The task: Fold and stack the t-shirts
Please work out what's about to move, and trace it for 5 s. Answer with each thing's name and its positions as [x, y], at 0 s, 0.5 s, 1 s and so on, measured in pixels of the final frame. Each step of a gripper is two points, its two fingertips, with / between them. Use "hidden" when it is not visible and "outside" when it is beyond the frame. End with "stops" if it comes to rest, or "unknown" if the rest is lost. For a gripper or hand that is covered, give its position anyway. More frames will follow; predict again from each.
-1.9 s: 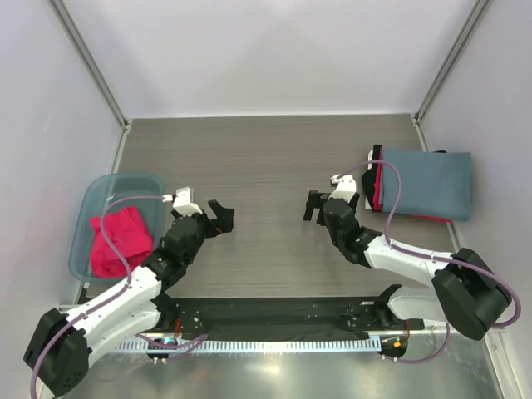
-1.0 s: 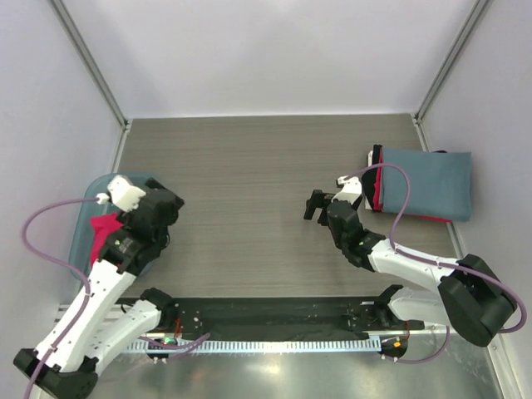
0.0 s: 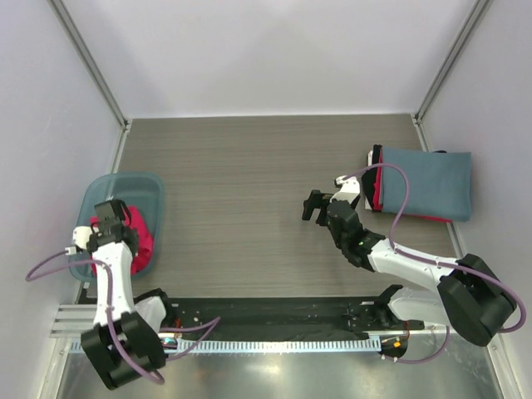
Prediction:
red t-shirt: [119, 242] [111, 226] [184, 149] [253, 149] [247, 186] [241, 190] [241, 190] [249, 192] [266, 195] [274, 198] [275, 198]
robot's left gripper: [132, 246]/[132, 246] [85, 172]/[85, 172] [156, 31]/[156, 31] [258, 70]/[258, 70] [180, 180]/[180, 180] [175, 180]/[179, 172] [181, 185]/[200, 164] [196, 183]/[219, 169] [234, 194]/[253, 189] [254, 205]/[272, 202] [242, 205]/[242, 205]
robot's right gripper: [306, 202]/[332, 204] [305, 203]/[331, 205] [305, 203]/[331, 205] [313, 197]/[339, 200] [313, 201]/[338, 204] [301, 194]/[314, 194] [285, 187]/[298, 189] [288, 187]/[288, 187] [320, 187]/[320, 187] [324, 195]/[324, 195] [328, 193]/[328, 193]

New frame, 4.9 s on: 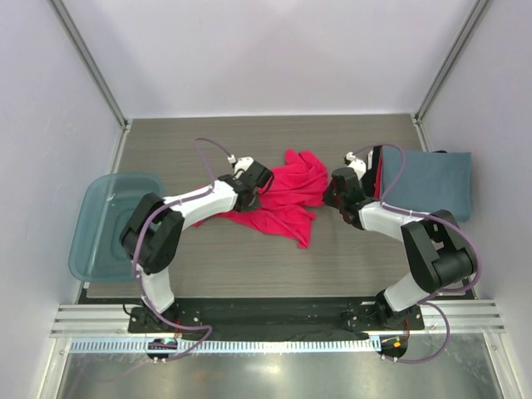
red t-shirt: [274, 198] [277, 198] [277, 198] [277, 198] [277, 198] [273, 198] [261, 198] stops
robot's left gripper: [247, 206]/[247, 206] [187, 210]/[187, 210] [211, 216]/[223, 209] [237, 219]/[253, 214] [249, 215]/[250, 215] [246, 209]/[246, 209] [231, 177]/[231, 177] [217, 166]/[236, 156] [207, 210]/[220, 205] [216, 225]/[226, 221] [220, 230]/[227, 228]
robot's right gripper: [326, 193]/[326, 193] [341, 191]/[341, 191] [340, 192]/[340, 192] [339, 191]/[339, 191] [338, 191]/[339, 191] [329, 188]/[346, 195] stops

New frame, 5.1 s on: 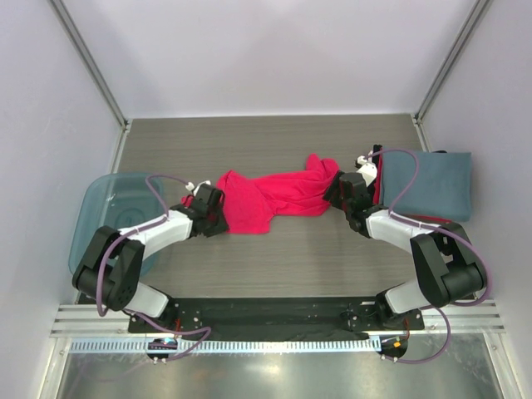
red t-shirt: [258, 197] [258, 197] [258, 197] [258, 200] [258, 201] [258, 201] [260, 198] [258, 189] [245, 179] [233, 169] [232, 170]
robot's left gripper: [221, 231]/[227, 228] [225, 230]/[225, 230] [222, 220]/[222, 220] [240, 239]/[244, 239] [220, 241]/[236, 239] [222, 242]/[232, 241] [233, 237]/[233, 237] [218, 163]/[219, 163] [230, 123]/[230, 123] [217, 106]/[217, 105] [214, 109]/[214, 109]
robot's right gripper: [327, 190]/[342, 197] [327, 190]/[343, 197] [327, 190]/[343, 197] [327, 190]/[343, 197] [327, 190]/[343, 197] [327, 190]/[343, 197] [327, 190]/[342, 197] [326, 190]/[342, 197] [308, 190]/[324, 194] [302, 188]/[322, 193] [297, 193]/[310, 195]

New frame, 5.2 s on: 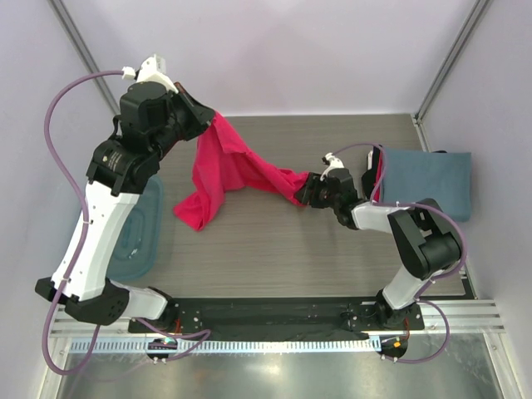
red t-shirt: [232, 170] [233, 175] [243, 191] [246, 198] stops
robot's left gripper: [213, 110]/[213, 110] [207, 119]/[207, 119] [194, 143]/[195, 143] [199, 149]/[199, 149] [199, 156]/[199, 156] [194, 155]/[194, 155] stops
robot's right gripper: [296, 195]/[306, 196] [301, 193]/[301, 193] [327, 190]/[327, 190] [309, 200]/[326, 201] [320, 223]/[333, 225] [314, 221]/[325, 226] [318, 226]/[319, 226] [325, 230]/[329, 231] [318, 237]/[331, 243] [307, 227]/[318, 231] [318, 226]/[318, 226]

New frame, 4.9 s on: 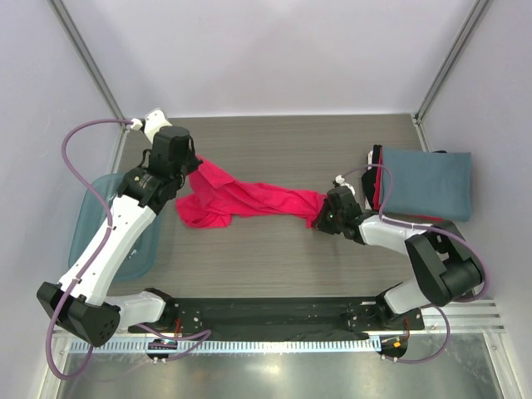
red t-shirt: [248, 200] [249, 200] [248, 198] [248, 202] [248, 202] [248, 202] [247, 196] [247, 177] [229, 145] [238, 202] [282, 195]
robot's left gripper: [191, 155]/[191, 154] [191, 155]/[191, 154] [173, 149]/[173, 149] [178, 158]/[178, 158] [178, 158]/[178, 158] [178, 158]/[178, 157] [179, 158]/[179, 157] [155, 112]/[155, 112] [73, 80]/[73, 80] [47, 84]/[47, 84] [182, 78]/[182, 77]
robot's right gripper: [314, 225]/[314, 225] [332, 228]/[332, 228] [332, 237]/[346, 241] [317, 239]/[330, 243] [309, 240]/[319, 246] [312, 235]/[312, 235] [337, 197]/[337, 197] [350, 147]/[350, 147] [408, 96]/[408, 96] [487, 126]/[487, 126] [400, 86]/[400, 86]

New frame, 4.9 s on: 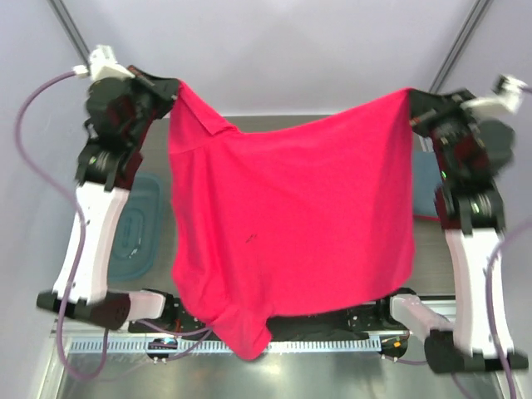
red t-shirt: [284, 214] [270, 83] [259, 125] [254, 160] [255, 176] [256, 182] [254, 179] [254, 175] stops
robot's left gripper: [175, 79]/[175, 79] [161, 13]/[161, 13] [201, 119]/[201, 119] [191, 186]/[191, 186] [170, 210]/[170, 210] [179, 213]/[179, 213] [187, 189]/[187, 189] [188, 172]/[188, 172] [187, 166]/[187, 166] [186, 162]/[187, 161] [193, 158]/[200, 155]
robot's right gripper: [413, 91]/[413, 91] [400, 43]/[400, 43] [348, 133]/[348, 133] [347, 192]/[347, 192] [359, 222]/[359, 222] [357, 218]/[357, 218] [354, 194]/[354, 194] [355, 185]/[355, 185] [352, 184]/[352, 184] [343, 180]/[351, 184] [344, 197]/[354, 205]

